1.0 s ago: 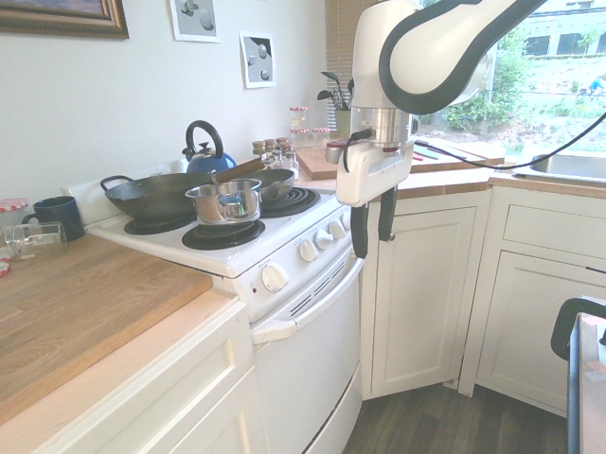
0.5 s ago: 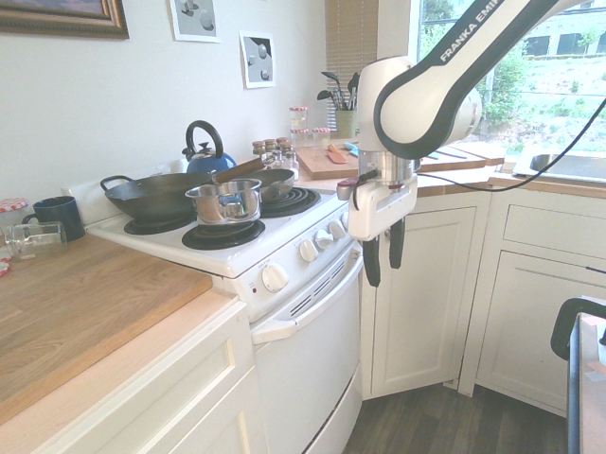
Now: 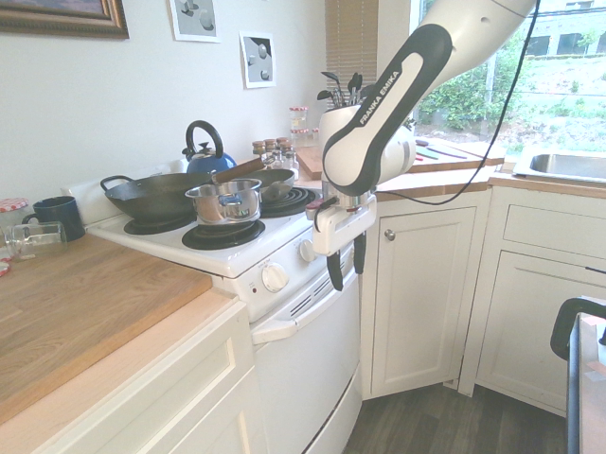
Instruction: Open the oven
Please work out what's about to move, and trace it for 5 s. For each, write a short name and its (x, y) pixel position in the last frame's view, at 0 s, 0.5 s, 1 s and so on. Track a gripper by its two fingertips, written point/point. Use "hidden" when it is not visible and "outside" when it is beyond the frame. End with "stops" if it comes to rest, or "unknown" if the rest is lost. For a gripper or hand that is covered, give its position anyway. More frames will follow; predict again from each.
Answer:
robot gripper: (339, 290)/(359, 273) (321, 303)/(339, 287) (313, 305)/(329, 288) (313, 304)/(329, 288) (313, 304)/(329, 287) (314, 304)/(330, 287) (277, 294)/(301, 276) (303, 297)/(328, 284) (304, 311)/(324, 294) (312, 311)/(330, 292) (311, 309)/(330, 291)

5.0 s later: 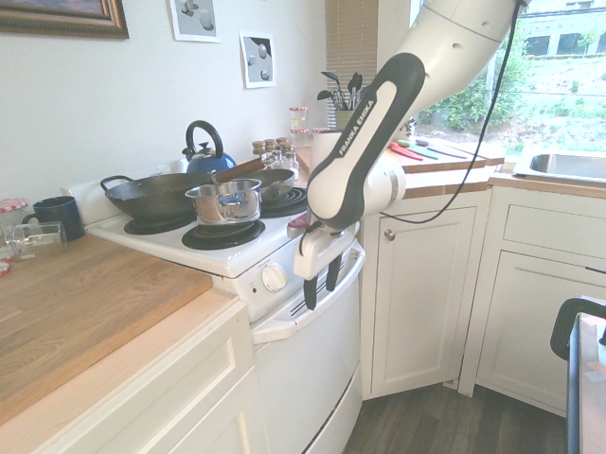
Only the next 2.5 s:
white oven door: (313, 352) (313, 352) (313, 352) (320, 355) (340, 364) (338, 362)
robot gripper: (311, 309)/(330, 291) (303, 310)/(322, 292) (308, 311)/(327, 294) (332, 314)/(348, 296) (401, 333)/(409, 313) (420, 335)/(428, 315)

